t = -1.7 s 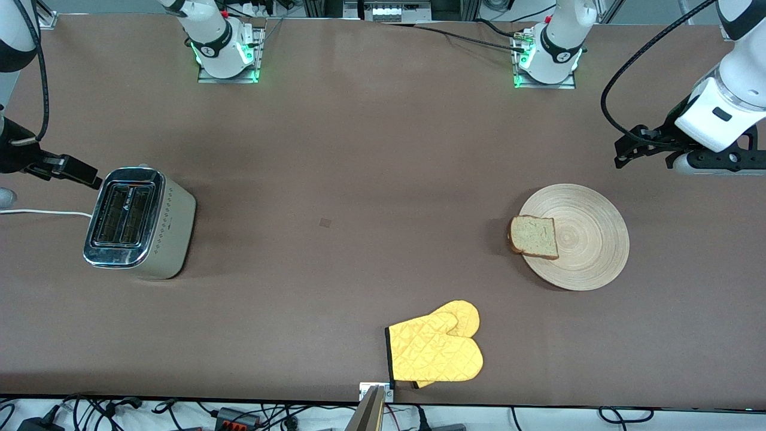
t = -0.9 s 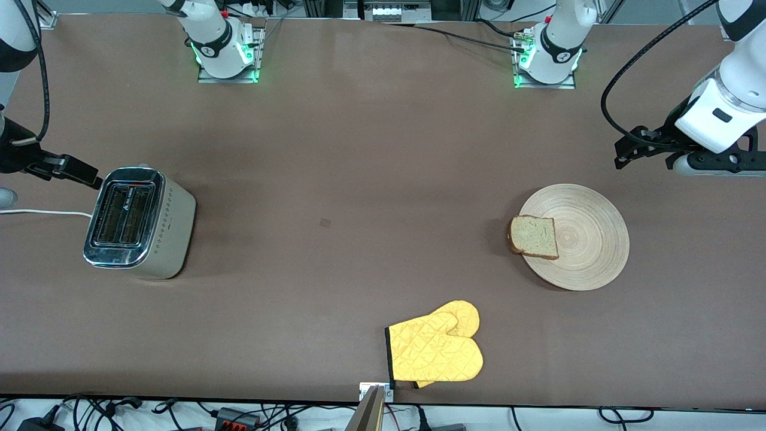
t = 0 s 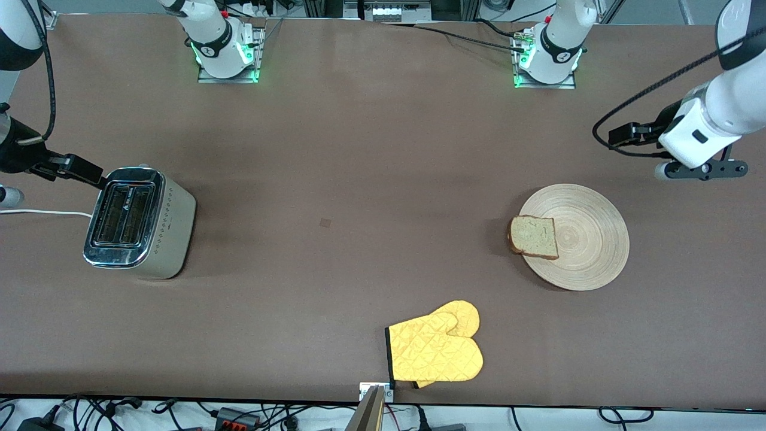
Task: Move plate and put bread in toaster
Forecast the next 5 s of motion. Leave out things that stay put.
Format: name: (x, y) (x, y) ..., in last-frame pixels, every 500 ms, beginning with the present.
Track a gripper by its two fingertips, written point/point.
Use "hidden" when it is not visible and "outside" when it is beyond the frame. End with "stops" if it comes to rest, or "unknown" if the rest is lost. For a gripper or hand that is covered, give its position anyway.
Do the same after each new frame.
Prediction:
round wooden plate: (573, 237) (573, 237) (573, 237) (573, 237) (573, 237) (568, 235) (530, 227) (437, 230) (383, 231) (352, 229) (348, 229)
slice of bread: (534, 236) (534, 236) (534, 236) (534, 236) (534, 236) (528, 233) (491, 220) (399, 221) (346, 224) (316, 225) (312, 225)
robot's left gripper: (612, 145)/(655, 144) (633, 176)/(666, 178) (648, 202)/(662, 206) (629, 227)/(635, 231) (618, 233)/(620, 236) (611, 235)/(612, 235) (577, 227)/(577, 229) (481, 240)/(482, 241) (400, 234)/(402, 235) (392, 233)/(398, 237) (433, 233)/(446, 249)
robot's right gripper: (59, 176)/(103, 184) (59, 177)/(103, 183) (58, 178)/(103, 183) (58, 178)/(103, 183) (58, 178)/(103, 183) (58, 178)/(103, 183) (58, 178)/(103, 183) (58, 178)/(103, 183) (63, 178)/(107, 182) (95, 185)/(134, 188) (109, 182)/(148, 184)

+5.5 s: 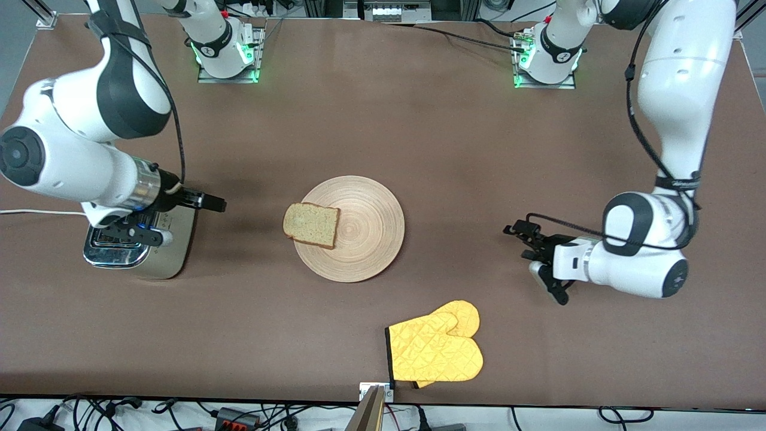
slice of bread: (312, 225) (312, 225) (312, 225) (312, 225) (312, 225) (313, 225) (313, 225) (313, 226) (299, 233) (275, 233) (174, 192)
robot's left gripper: (507, 229)/(523, 252) (572, 206)/(606, 231) (633, 161)/(683, 171) (628, 165)/(678, 171) stops
robot's right gripper: (189, 199)/(223, 207) (229, 215)/(252, 226) (257, 216)/(279, 224) (275, 220)/(294, 222) (277, 222)/(297, 222) (282, 223)/(298, 223) (287, 224)/(297, 223) (292, 225)/(294, 225) (275, 234)/(276, 233) (254, 233)/(256, 233) (148, 194)/(151, 194)

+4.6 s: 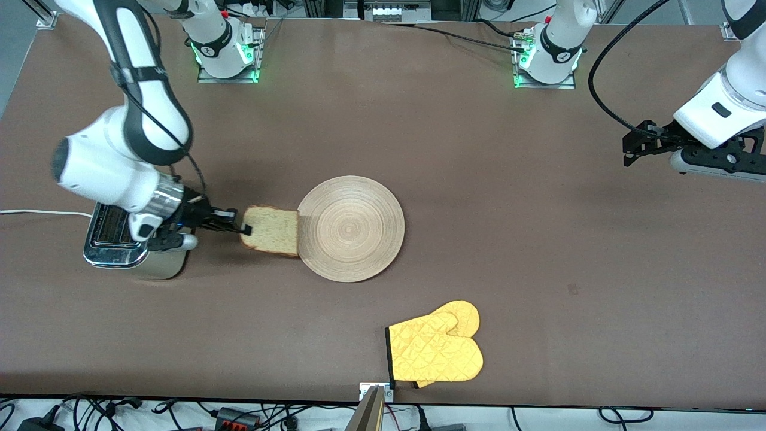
slice of bread: (270, 231) (163, 188) (111, 191) (112, 202) (113, 214) (114, 223) (118, 221) (123, 218) (133, 213) stops
robot's right gripper: (246, 231)/(249, 231) (133, 191)/(137, 191) (87, 196)/(91, 196) (82, 208)/(86, 208) (90, 226)/(94, 226) (98, 232)/(102, 232) (108, 232)/(112, 232) (110, 229)/(118, 230) (69, 204)/(110, 208) (87, 207)/(134, 208) (64, 201)/(111, 205)

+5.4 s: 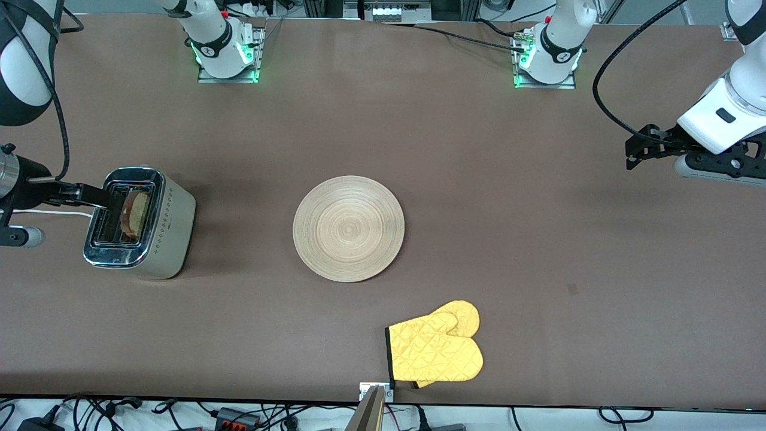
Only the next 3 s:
robot's right gripper: (64, 200)/(110, 204) (58, 185)/(100, 189) (61, 169)/(103, 172) (59, 172)/(106, 174) (56, 179)/(104, 181) (55, 183)/(104, 185) (62, 184)/(109, 185)

